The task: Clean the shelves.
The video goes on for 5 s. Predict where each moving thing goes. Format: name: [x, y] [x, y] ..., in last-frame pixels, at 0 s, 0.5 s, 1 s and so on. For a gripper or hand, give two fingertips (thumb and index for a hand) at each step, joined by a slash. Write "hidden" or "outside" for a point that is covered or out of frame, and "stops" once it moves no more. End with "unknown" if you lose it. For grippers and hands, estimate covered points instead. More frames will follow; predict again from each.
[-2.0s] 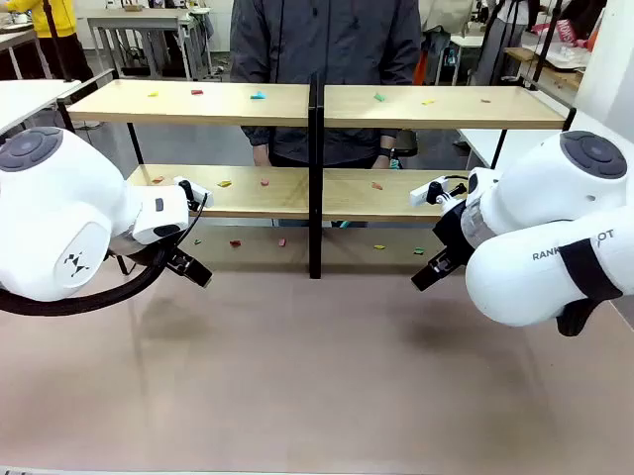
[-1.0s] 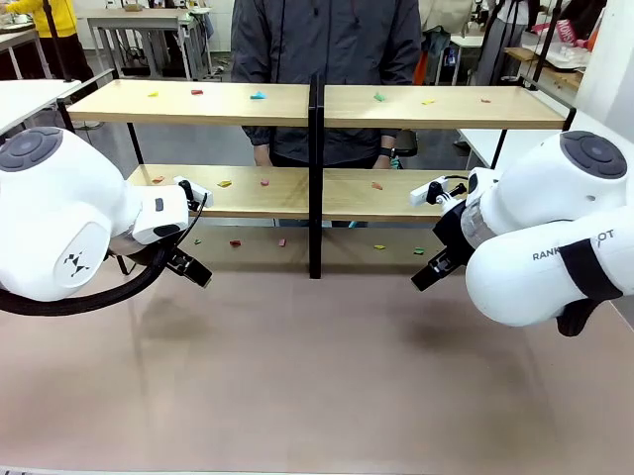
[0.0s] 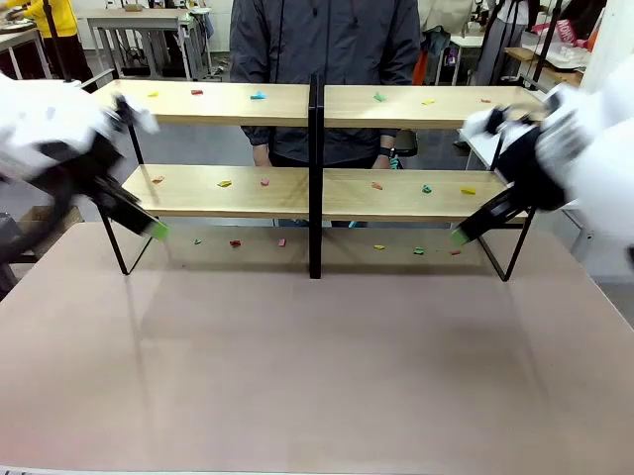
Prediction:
teal microfiber duster: hidden hidden hidden hidden hidden [320, 31] [287, 6] hidden hidden hidden hidden
hand on the left: [271, 178]/[267, 190] [271, 178]/[267, 190] [272, 178]/[268, 190] [281, 176]/[277, 188] [299, 112]/[302, 126] [315, 49]/[324, 64] outside outside outside outside outside
robot's left gripper: [154, 231]/[130, 201] outside outside outside stops
robot's right gripper: [501, 213]/[464, 233] outside outside outside outside outside outside stops

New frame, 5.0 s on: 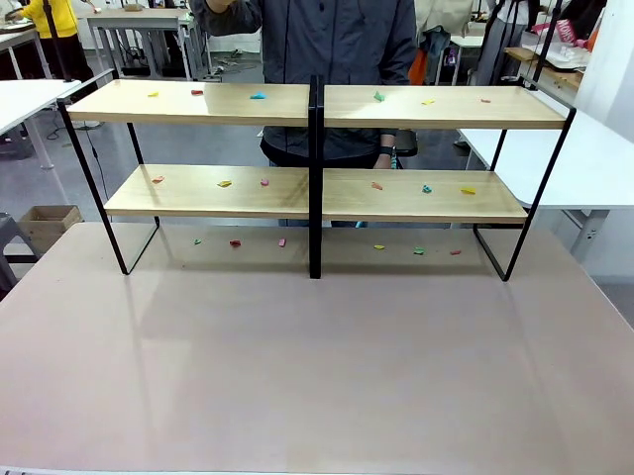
teal microfiber duster: hidden hidden [263, 0] [254, 1] [251, 1] [247, 2] [260, 1] hidden hidden [35, 10] [10, 6]
teal microfiber duster: [374, 198] [374, 198] [374, 198] [374, 198] [374, 198] [374, 198] [374, 198] [376, 206] [379, 212] [381, 217] [392, 217]
hand on the left: outside outside [248, 1]/[238, 0] [249, 3]/[238, 0] [252, 4]/[241, 0] [253, 5]/[242, 1] [254, 1]/[243, 0] [275, 12]/[299, 35] [285, 104]/[300, 124] [291, 217]/[286, 227] [295, 217]/[290, 227]
hand on the right: [372, 178]/[377, 191] [372, 178]/[377, 191] [372, 178]/[377, 191] [372, 178]/[377, 191] [372, 178]/[377, 191] [372, 178]/[377, 191] [372, 178]/[377, 191] [384, 181]/[389, 193] [393, 196]/[398, 208] [401, 216]/[406, 227] [397, 217]/[401, 227]
robot's left gripper: outside outside outside outside outside outside outside outside outside/[149, 5] outside outside

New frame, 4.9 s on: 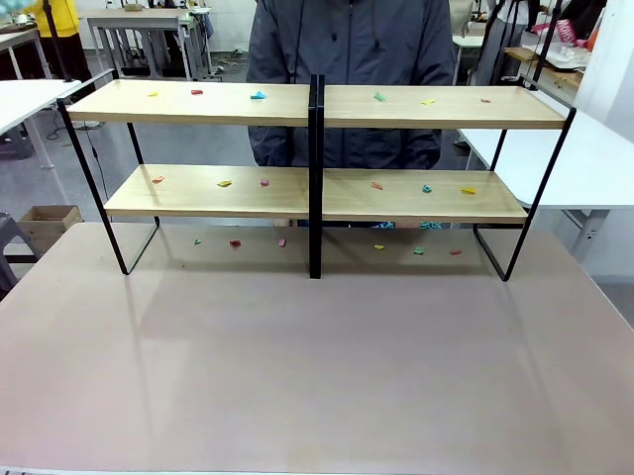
teal microfiber duster: [12, 6] [5, 4] [7, 7] [7, 5] [21, 8] [78, 24] [34, 16] [13, 12] [57, 16] [146, 26] [178, 31]
teal microfiber duster: [394, 218] [380, 216] hidden [386, 185] [363, 97] [347, 41] [347, 59] [367, 70] [422, 72] [485, 73] [511, 71]
hand on the left: [293, 217]/[287, 227] [303, 216]/[301, 227] [328, 167]/[319, 181] [339, 147]/[333, 156] [316, 65]/[311, 75] [323, 18]/[321, 32] [342, 21]/[338, 33] [366, 24]/[361, 36] [402, 30]/[398, 43] [448, 40]/[444, 52] [469, 37]/[467, 53]
hand on the right: [396, 218]/[400, 227] [400, 217]/[405, 228] [406, 181]/[410, 194] [406, 182]/[410, 195] [416, 186]/[420, 199] [404, 184]/[408, 197] [405, 184]/[409, 197] [406, 184]/[410, 197] [408, 184]/[412, 197] [412, 185]/[416, 198] [421, 186]/[425, 198]
robot's left gripper: outside outside outside outside outside outside outside outside outside [116, 38]/[114, 48] [114, 37]/[111, 46]

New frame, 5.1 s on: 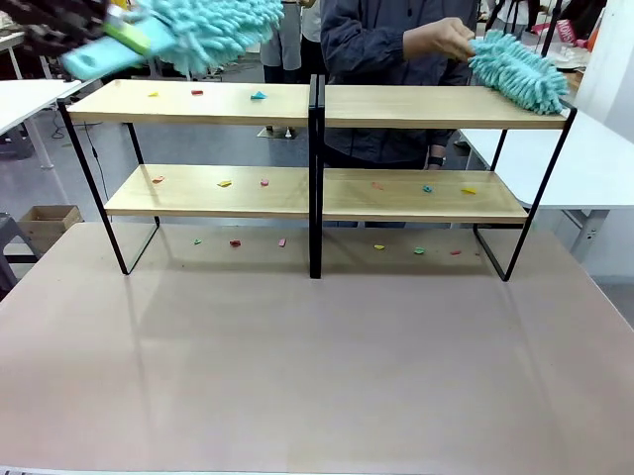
teal microfiber duster: [181, 32] [239, 58] [250, 81] [225, 86] [165, 82] [106, 78] [65, 72] [53, 59] [42, 34] [46, 28] [26, 22]
teal microfiber duster: [514, 70] [503, 67] [462, 12] [428, 147] hidden hidden hidden hidden hidden [335, 214] [339, 206]
yellow paper scrap: [153, 95] [153, 95] hidden hidden hidden hidden [105, 94] stops
red paper scrap: [197, 92] hidden hidden hidden hidden hidden hidden [96, 94] stops
blue paper scrap: [258, 96] [258, 96] hidden hidden hidden hidden hidden hidden [95, 87] stops
hand on the left: [473, 36]/[471, 52] [462, 33]/[459, 46] [429, 25]/[430, 35] [369, 127]/[363, 136] [343, 161]/[338, 170] [317, 194]/[314, 205] [302, 215]/[298, 226] [304, 210]/[298, 220] [314, 181]/[308, 193] [327, 163]/[323, 176] [332, 159]/[327, 169]
hand on the right: [423, 186]/[427, 198] [426, 187]/[430, 199] [429, 188]/[433, 200] outside outside outside [418, 215]/[422, 227] [421, 210]/[425, 221] [419, 187]/[423, 199] [418, 179]/[422, 192] [421, 177]/[425, 190]
robot's left gripper: [145, 49]/[140, 57] [227, 83]/[221, 89] [238, 109]/[233, 115] [211, 119]/[205, 124] [142, 121]/[135, 124] [69, 104]/[61, 107] [42, 111]/[34, 113] [27, 100]/[18, 102] outside outside outside

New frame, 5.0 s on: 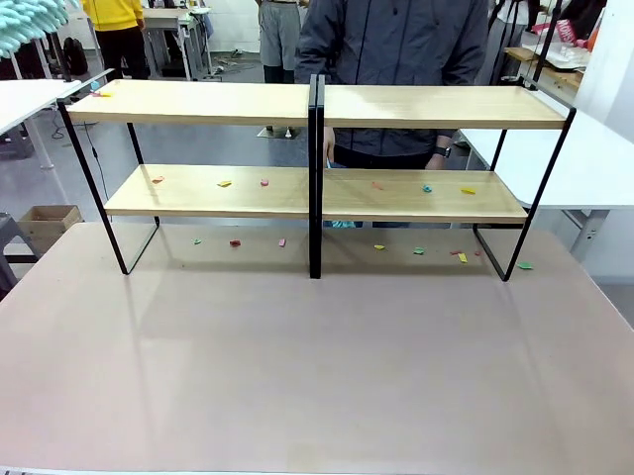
teal microfiber duster: [26, 22] [36, 28] [61, 38] [86, 49] [102, 60] [84, 71] [61, 63] [31, 27] [27, 18] [13, 7] [17, 9]
teal microfiber duster: [339, 206] [347, 139] [348, 143] [349, 148] [365, 153] [443, 159] [476, 156] [441, 137] [392, 178] [324, 207] hidden
yellow paper scrap: [105, 94] [105, 94] hidden hidden hidden hidden hidden [113, 270] stops
red paper scrap: [96, 94] [96, 94] hidden hidden hidden hidden hidden [127, 267] stops
orange paper scrap: [376, 186] [376, 186] [376, 186] [376, 186] [388, 191] [448, 213] [482, 230] [478, 237] stops
teal paper scrap: [427, 189] [427, 189] [427, 189] [427, 189] [436, 195] [482, 228] [510, 246] stops
yellow paper scrap: [468, 190] [468, 190] [468, 190] [468, 190] [470, 197] [483, 232] [489, 254] stops
hand on the left: [332, 159]/[327, 169] [323, 79]/[316, 93] [341, 83]/[334, 96] [359, 86]/[352, 99] [382, 93]/[375, 105] [426, 115]/[419, 125] [434, 120]/[427, 130] [388, 102]/[382, 113] [357, 147]/[347, 151] [322, 170]/[315, 180] [313, 178]/[306, 189]
hand on the right: [421, 177]/[425, 190] [415, 179]/[419, 192] [414, 179]/[418, 192] [413, 178]/[417, 191] [413, 178]/[416, 191] [415, 177]/[419, 190] [417, 178]/[421, 190] [420, 179]/[423, 192] [426, 181]/[430, 194] [419, 184]/[423, 197] [418, 193]/[422, 206]
robot's left gripper: outside outside outside [70, 63]/[62, 66] [62, 104]/[54, 105] [37, 112]/[28, 111] outside outside outside outside outside

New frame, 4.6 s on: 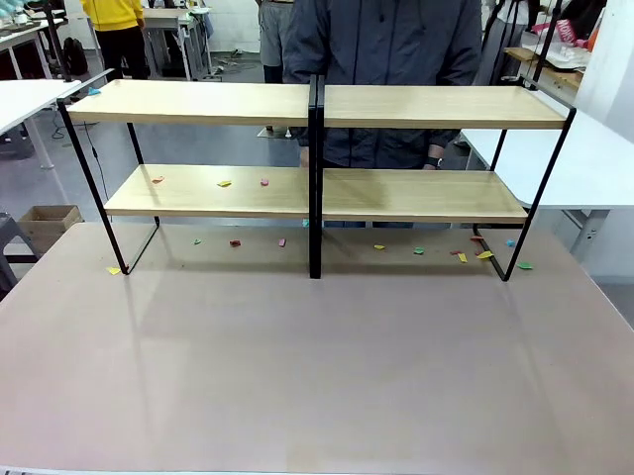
teal microfiber duster: [9, 4] [18, 10] [28, 16] [48, 30] [70, 50] [73, 67] [74, 85] [67, 77] [60, 53] [65, 37] [69, 33]
teal microfiber duster: [309, 212] hidden hidden hidden [328, 209] [340, 199] [351, 197] [384, 220] [456, 221] [457, 216] [450, 207]
blue paper scrap: [94, 92] [94, 92] [94, 92] [94, 92] [94, 92] [94, 92] hidden hidden [155, 237] stops
yellow paper scrap: [484, 255] [484, 255] [484, 255] [484, 255] [484, 255] [484, 255] [484, 255] [487, 255] [498, 254] [502, 255] [505, 255]
green paper scrap: [419, 251] [419, 251] [419, 251] [419, 251] [419, 251] [419, 251] [419, 251] [419, 251] hidden hidden [502, 250]
hand on the left: [315, 173]/[308, 184] [312, 180]/[305, 191] [309, 186]/[302, 197] [311, 184]/[304, 195] [323, 166]/[317, 176] [337, 150]/[331, 158] [356, 147]/[347, 153] [397, 165]/[388, 175] [435, 163]/[428, 175] [430, 162]/[424, 172] [418, 157]/[413, 167]
hand on the right: [417, 185]/[421, 198] [419, 195]/[423, 208] [420, 206]/[424, 218] [420, 201]/[424, 214] [424, 185]/[428, 198] [433, 183]/[437, 196] [433, 182]/[437, 195] [437, 180]/[441, 193] stops
robot's left gripper: outside outside outside outside [4, 86]/outside outside [10, 117]/[0, 115] outside outside outside outside

